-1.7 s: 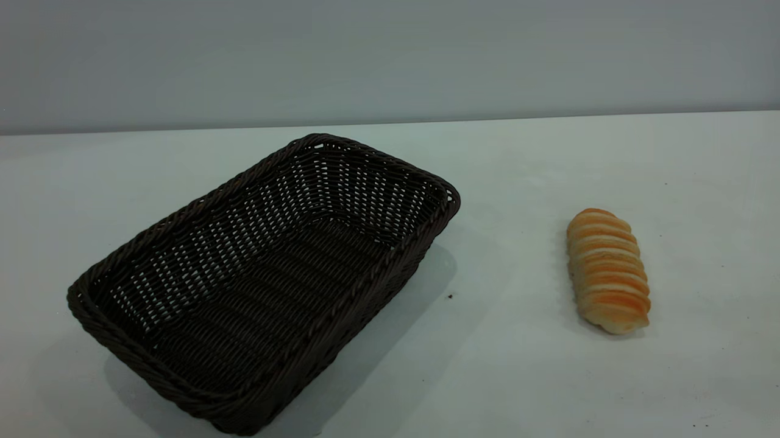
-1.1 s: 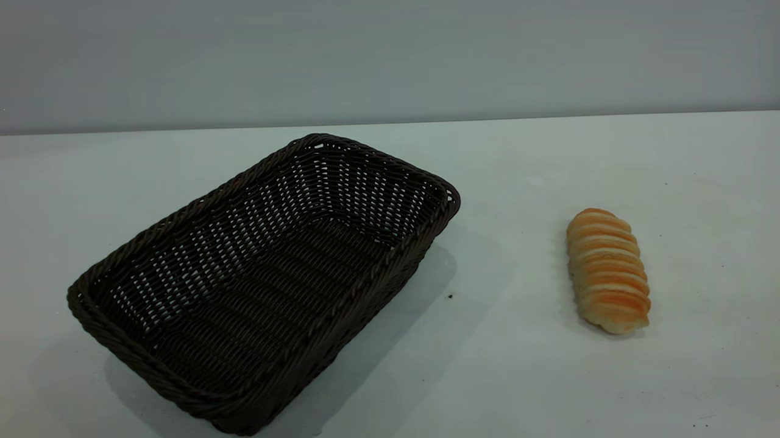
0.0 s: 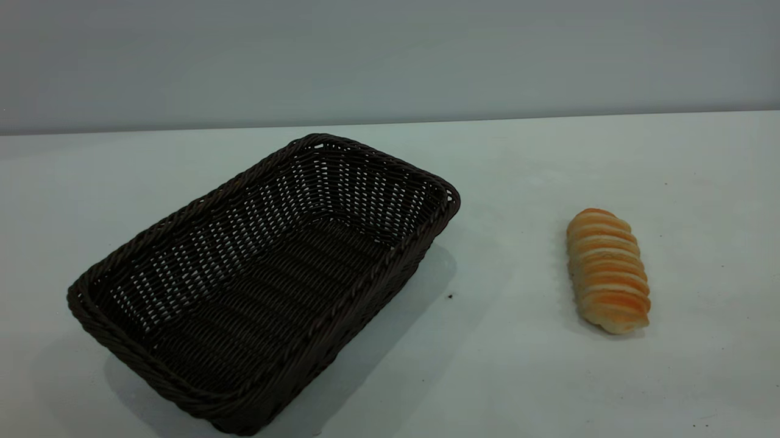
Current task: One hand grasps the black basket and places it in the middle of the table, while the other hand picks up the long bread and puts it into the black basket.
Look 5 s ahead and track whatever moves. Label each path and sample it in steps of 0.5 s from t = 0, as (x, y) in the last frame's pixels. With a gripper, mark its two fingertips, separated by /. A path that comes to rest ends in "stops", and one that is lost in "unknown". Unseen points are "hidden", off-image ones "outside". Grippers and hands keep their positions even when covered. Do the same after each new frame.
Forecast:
black wicker basket: (264, 281) (264, 281) (264, 281) (264, 281) (264, 281) (264, 281) (264, 281) (264, 282) (258, 290) (255, 300) (285, 277)
robot's left gripper: outside outside outside outside/(48, 238) (61, 298)/(116, 255) (45, 328)/(107, 289) (40, 335)/(100, 291) (50, 341)/(104, 297) (60, 370)/(108, 332) (82, 360)/(100, 348) (112, 258)/(130, 253)

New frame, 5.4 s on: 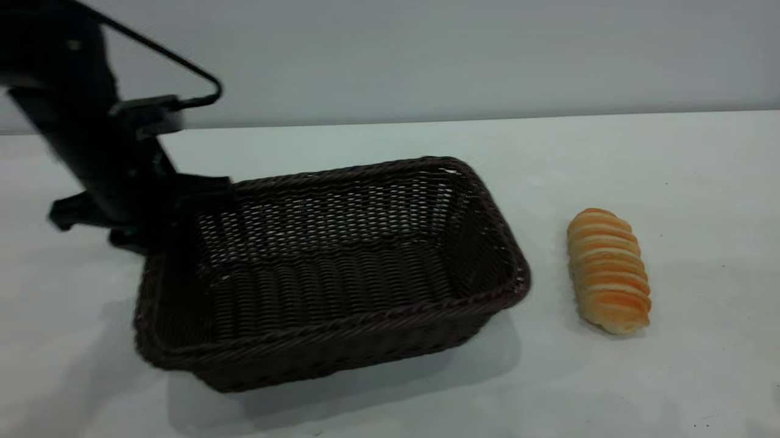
black wicker basket: (331, 273) (353, 264) (345, 270) stops
long ridged bread: (608, 271) (608, 271) (608, 271) (608, 271) (608, 271) (605, 271) (600, 271) (591, 268) (502, 226) (417, 188) (434, 274)
robot's left gripper: (179, 267)/(197, 264) (210, 240)/(228, 240) (171, 251)/(220, 257) (136, 139)/(197, 142) outside outside outside outside outside outside outside
robot's right gripper: outside outside outside outside (698, 241)/(738, 241) (642, 239)/(683, 238) (592, 287)/(631, 282) (594, 287)/(597, 286) (616, 106)/(619, 106) (430, 208)/(433, 207) (417, 239)/(446, 220)

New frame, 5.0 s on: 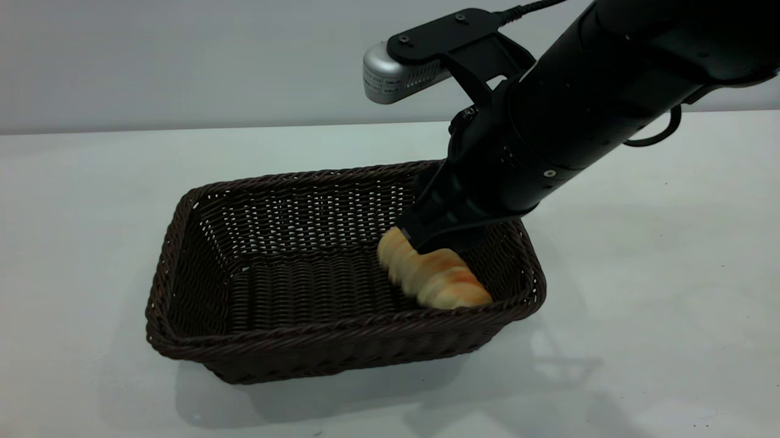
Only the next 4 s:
robot's right gripper: (417, 239)/(446, 220) (368, 80)/(414, 53) outside outside outside outside outside outside outside

